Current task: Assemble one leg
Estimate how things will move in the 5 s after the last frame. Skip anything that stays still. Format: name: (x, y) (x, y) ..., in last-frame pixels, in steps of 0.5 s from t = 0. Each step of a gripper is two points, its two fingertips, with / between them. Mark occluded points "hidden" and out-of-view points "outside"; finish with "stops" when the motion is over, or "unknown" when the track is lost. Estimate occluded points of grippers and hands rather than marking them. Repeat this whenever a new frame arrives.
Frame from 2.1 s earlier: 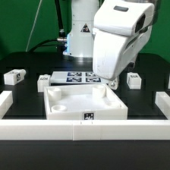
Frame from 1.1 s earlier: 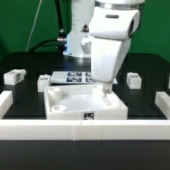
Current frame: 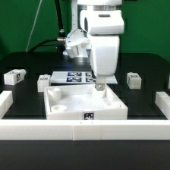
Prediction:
white square tabletop: (84, 103) (84, 103) (84, 103) (83, 104) (83, 105) (83, 105) (94, 105) (117, 106) (130, 108) stops
gripper: (100, 88)/(96, 78) (96, 90)/(92, 80) (89, 92)/(85, 81) (84, 98)/(81, 87) (82, 94)/(81, 91) (82, 93)/(82, 92) (97, 93)/(96, 91) (118, 95)/(117, 94) (128, 96)/(128, 95) (128, 98)/(126, 94) (129, 102)/(124, 90)

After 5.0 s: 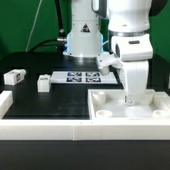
gripper: (129, 102)/(124, 90) (132, 91)/(127, 80) (132, 82)/(130, 72) (128, 80)/(139, 72) (138, 78)/(161, 73) (148, 74)/outside (157, 71)/outside (155, 71)/outside (159, 67)/outside (159, 70)/outside (166, 75)/outside

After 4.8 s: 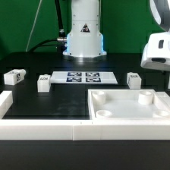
white table leg with tags: (168, 82) (168, 82) (168, 82) (168, 83) (168, 83) (168, 69) (168, 62) (168, 59) (163, 53) (159, 53) (153, 54)
gripper: (166, 73)/outside (166, 75)/outside (163, 80)/outside (167, 80)/outside outside (168, 69)/outside outside (165, 59)/outside (158, 53)/(168, 52) (155, 53)/(166, 51) (144, 50)/(155, 49)

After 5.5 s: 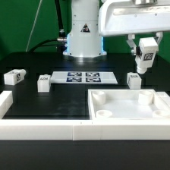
white table leg with tags: (147, 55) (151, 62) (156, 67) (160, 76) (164, 88) (165, 95) (165, 98) stops
gripper: (139, 54)/(151, 53) (144, 64)/(157, 63) (143, 63)/(156, 62) (151, 72)/(165, 71) (156, 88)/outside (156, 94)/(168, 93) (155, 98)/(168, 96) (146, 99)/outside (148, 89)/outside (149, 88)/outside (146, 90)/outside

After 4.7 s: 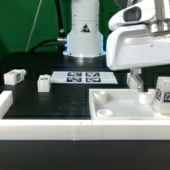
gripper: (147, 91)/outside (149, 90)/outside (155, 89)/outside (156, 89)/outside (159, 88)/outside (162, 88)/outside (153, 89)/outside (150, 91)/outside (152, 93)/outside (159, 92)/outside (156, 91)/outside

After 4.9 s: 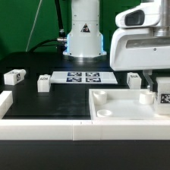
gripper: (157, 91)/outside (157, 91)/outside (163, 91)/outside (160, 89)/outside (154, 89)/outside (151, 92)/outside (156, 94)/outside (155, 93)/outside (154, 92)/(168, 94) (156, 91)/(166, 95) (150, 89)/outside

